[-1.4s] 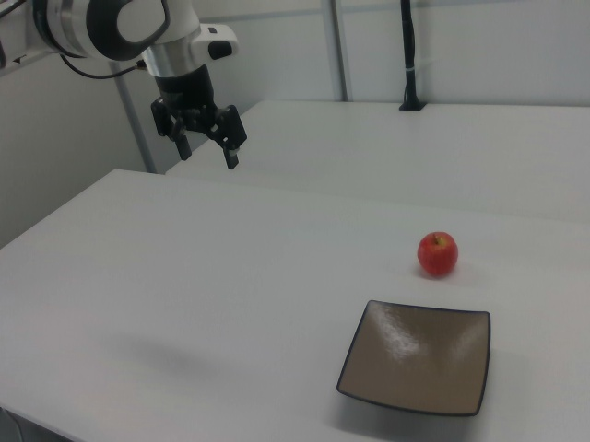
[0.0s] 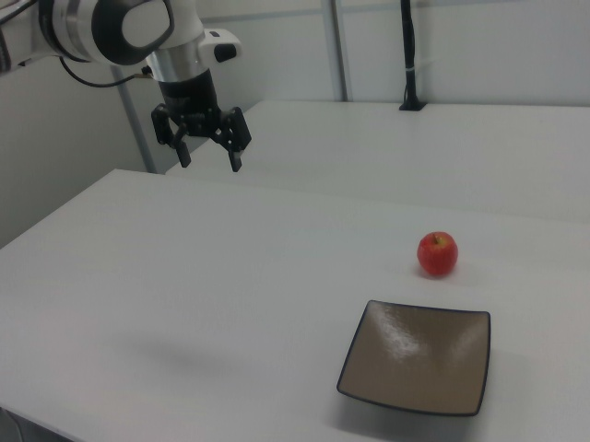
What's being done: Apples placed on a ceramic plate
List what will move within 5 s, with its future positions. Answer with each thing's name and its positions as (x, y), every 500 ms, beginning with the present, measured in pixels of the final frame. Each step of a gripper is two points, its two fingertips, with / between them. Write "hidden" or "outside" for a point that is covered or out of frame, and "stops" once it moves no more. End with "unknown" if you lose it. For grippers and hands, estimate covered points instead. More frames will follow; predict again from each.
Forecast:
red apple: (438, 254) (438, 254) (438, 254) (438, 254) (438, 254) (439, 253) (439, 253) (431, 241) (404, 207) (378, 173) (385, 213)
gripper: (237, 169)/(190, 165) (253, 175)/(207, 172) (331, 151)/(287, 150) (392, 159)/(350, 159) (432, 198)/(391, 200) (453, 235)/(413, 237) (460, 251)/(422, 254) (457, 249)/(427, 252) (445, 179)/(415, 181) (398, 162)/(365, 160) (408, 207)/(367, 206)

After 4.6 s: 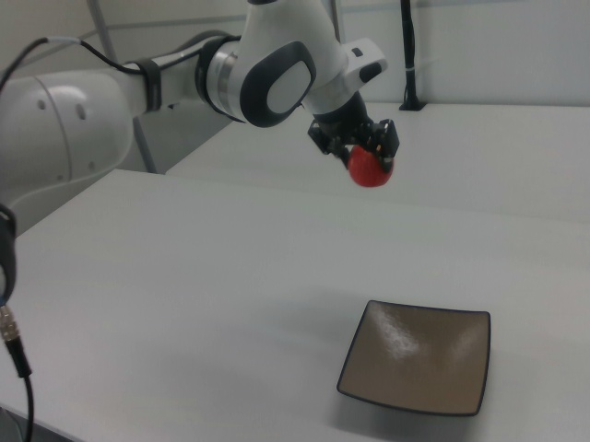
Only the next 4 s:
red apple: (371, 164) (391, 233) (404, 285) (406, 317) (409, 343) stops
gripper: (387, 169)/(352, 168) (422, 232)/(380, 232) (430, 297)/(389, 300) (432, 335)/(392, 339) (436, 340)/(384, 344) (427, 261)/(373, 264) (333, 174)/(285, 160) (241, 161)/(206, 146) (208, 174)/(171, 162)

